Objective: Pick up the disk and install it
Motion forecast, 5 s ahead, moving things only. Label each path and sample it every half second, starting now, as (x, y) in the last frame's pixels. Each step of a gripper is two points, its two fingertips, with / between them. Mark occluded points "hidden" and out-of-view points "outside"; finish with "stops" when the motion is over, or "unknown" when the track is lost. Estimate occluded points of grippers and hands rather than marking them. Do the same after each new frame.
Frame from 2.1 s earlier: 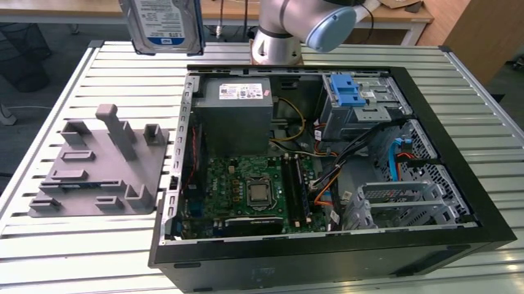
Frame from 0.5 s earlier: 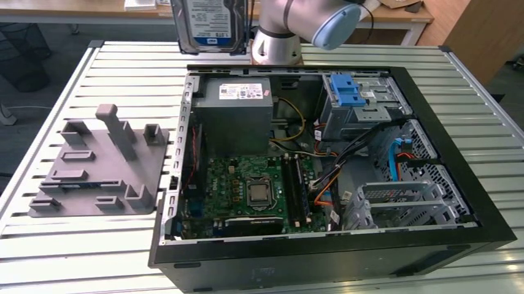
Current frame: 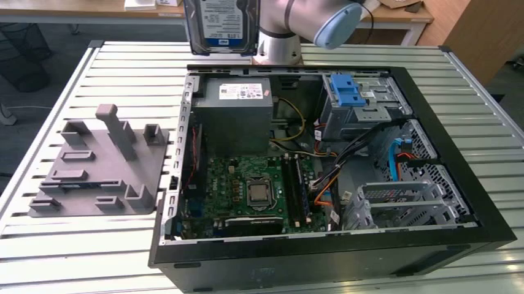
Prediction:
hard disk in blue caddy: (222, 10) (228, 13) (230, 17) (230, 20) (230, 26) (230, 31) (231, 38) (238, 41) (250, 44) (262, 46) (272, 49)
gripper: outside outside outside outside/(204, 0) outside/(204, 5) (205, 2)/(203, 12) (205, 8)/(203, 19) (205, 14)/(202, 25) (215, 16)/(213, 27) (231, 18)/(230, 29) (248, 20)/(248, 31)

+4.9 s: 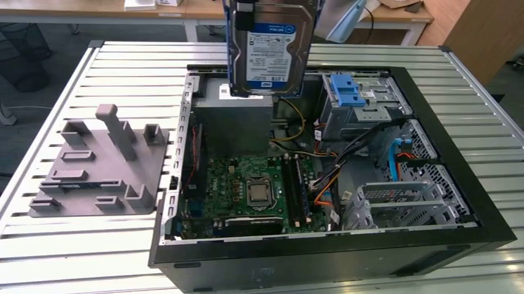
hard disk in blue caddy: (271, 48) (275, 52) (280, 56) (284, 60) (288, 61) (292, 62) (296, 63) (300, 64) (300, 64) (301, 65) (302, 69)
gripper: (245, 20)/(245, 31) (255, 22)/(256, 33) (256, 28)/(257, 39) (257, 34)/(257, 46) (266, 39)/(267, 51) (274, 40)/(275, 52) (274, 40)/(275, 52) (274, 40)/(275, 52) (274, 40)/(275, 52) (274, 40)/(275, 52) (275, 44)/(276, 56)

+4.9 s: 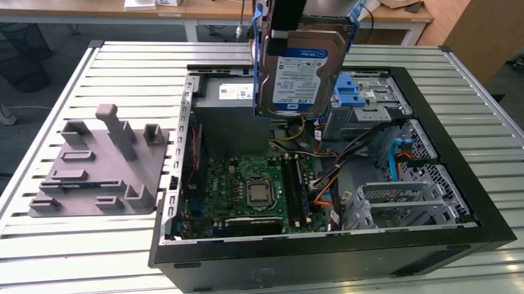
hard disk in blue caddy: (301, 67) (304, 77) (307, 85) (309, 92) (310, 95) (311, 100) (315, 110) (324, 116) (338, 117) (345, 123) (350, 130)
gripper: (275, 42)/(276, 55) (276, 51)/(278, 65) (278, 61)/(280, 75) (279, 67)/(281, 82) (279, 67)/(281, 82) (280, 74)/(282, 90) (282, 84)/(284, 101) (289, 89)/(291, 106) (307, 90)/(311, 107) (314, 93)/(318, 111) (317, 102)/(322, 121)

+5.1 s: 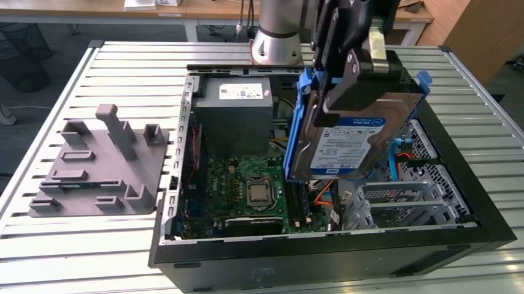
hard disk in blue caddy: (351, 131) (363, 137) (380, 139) (399, 141) (405, 143) (411, 144) (417, 146) (421, 147) (425, 148) (429, 150) (433, 151)
gripper: (318, 103)/(323, 122) (330, 108)/(335, 127) (348, 111)/(355, 130) (367, 113)/(375, 132) (381, 115)/(390, 134) (387, 116)/(395, 135) (387, 117)/(396, 136) (394, 120)/(403, 139) (404, 121)/(414, 140) (405, 121)/(415, 140) (409, 123)/(419, 142)

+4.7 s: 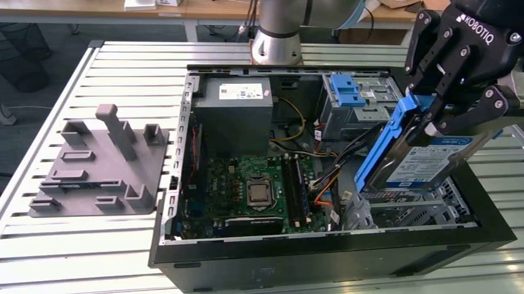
hard disk in blue caddy: (431, 150) (435, 152) (438, 154) (437, 156) (436, 157) (436, 160) (434, 162) (432, 164) (430, 166) (422, 175) (412, 185)
gripper: (406, 122)/(415, 141) (411, 124)/(421, 143) (414, 127)/(424, 146) (413, 129)/(424, 148) (414, 131)/(424, 150) (414, 133)/(424, 151) (414, 135)/(424, 153) (413, 137)/(423, 156) stops

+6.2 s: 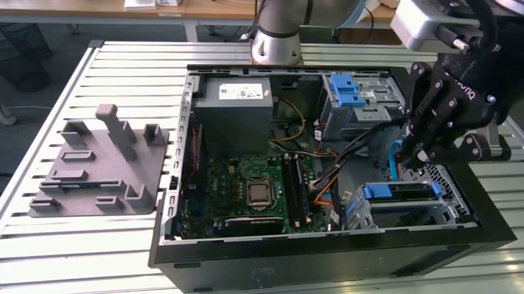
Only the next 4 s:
gripper: (405, 152)/(413, 167) (407, 163)/(407, 164) (404, 167)/(404, 168) (401, 172)/(401, 172) stops

